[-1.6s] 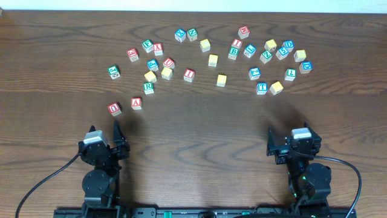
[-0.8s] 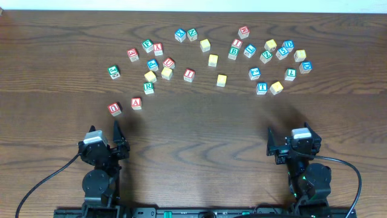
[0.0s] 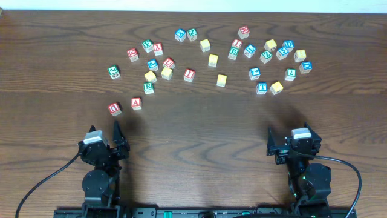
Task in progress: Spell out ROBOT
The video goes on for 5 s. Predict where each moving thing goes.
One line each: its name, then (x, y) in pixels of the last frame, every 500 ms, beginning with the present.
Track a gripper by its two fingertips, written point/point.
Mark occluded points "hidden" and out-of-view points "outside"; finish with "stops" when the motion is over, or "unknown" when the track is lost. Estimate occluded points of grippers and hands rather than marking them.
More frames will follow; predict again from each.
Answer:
robot's left gripper: (95, 127)/(115, 122) (95, 127)/(115, 122) (102, 123)/(123, 121) (102, 84)/(125, 81) (117, 76)/(138, 75) (126, 80)/(145, 79) (129, 82)/(147, 80) (126, 83)/(144, 80) (135, 77)/(154, 75) (132, 80)/(151, 78) (141, 85)/(158, 83)

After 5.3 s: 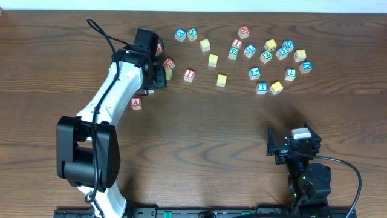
robot's left gripper: (143, 83)/(160, 82) (140, 83)/(158, 81) (141, 87)/(158, 85) (135, 88)/(152, 85) (137, 88)/(154, 85) (137, 88)/(154, 85) (137, 87)/(154, 84) (138, 84)/(155, 81) (138, 86)/(155, 83) (139, 88)/(155, 85) (140, 91)/(156, 88)

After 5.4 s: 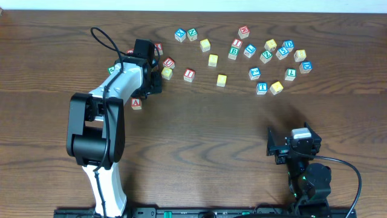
robot's left gripper: (141, 91)/(155, 89) (141, 91)/(155, 89) (141, 89)/(155, 87) (142, 89)/(153, 87) (144, 89)/(151, 88) (143, 87)/(151, 86) (136, 80)/(144, 78) (151, 82)/(160, 82) (163, 103)/(171, 103) (165, 115)/(173, 115) (165, 122)/(172, 121)

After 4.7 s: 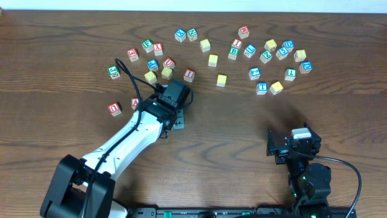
robot's left gripper: (165, 118)/(173, 118) (165, 122)/(172, 121) (163, 124)/(170, 123) (163, 123)/(171, 122) (166, 120)/(173, 120) (166, 122)/(173, 122) (163, 122)/(178, 122) (160, 123)/(180, 122) (161, 111)/(183, 110) (148, 85)/(174, 85) (135, 62)/(162, 64)

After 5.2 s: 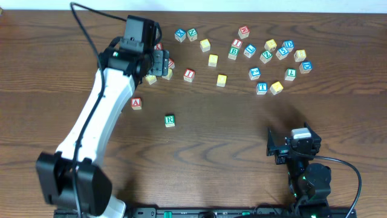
robot's left gripper: (136, 57)/(162, 61) (131, 49)/(156, 54) (133, 55)/(156, 60) (142, 58)/(166, 65) (152, 59)/(175, 67) (153, 59)/(175, 67) (147, 59)/(169, 66) (148, 60)/(170, 67) (153, 64)/(175, 71) (154, 64)/(175, 71) (155, 68)/(176, 74)

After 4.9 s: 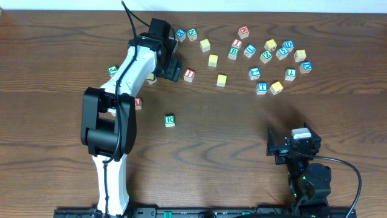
robot's left gripper: (155, 68)/(176, 75) (155, 67)/(175, 73) (157, 68)/(174, 74) (157, 69)/(174, 74) (158, 67)/(174, 72) (158, 67)/(174, 73) (158, 70)/(174, 76) (160, 69)/(173, 74) (161, 70)/(172, 74) stops

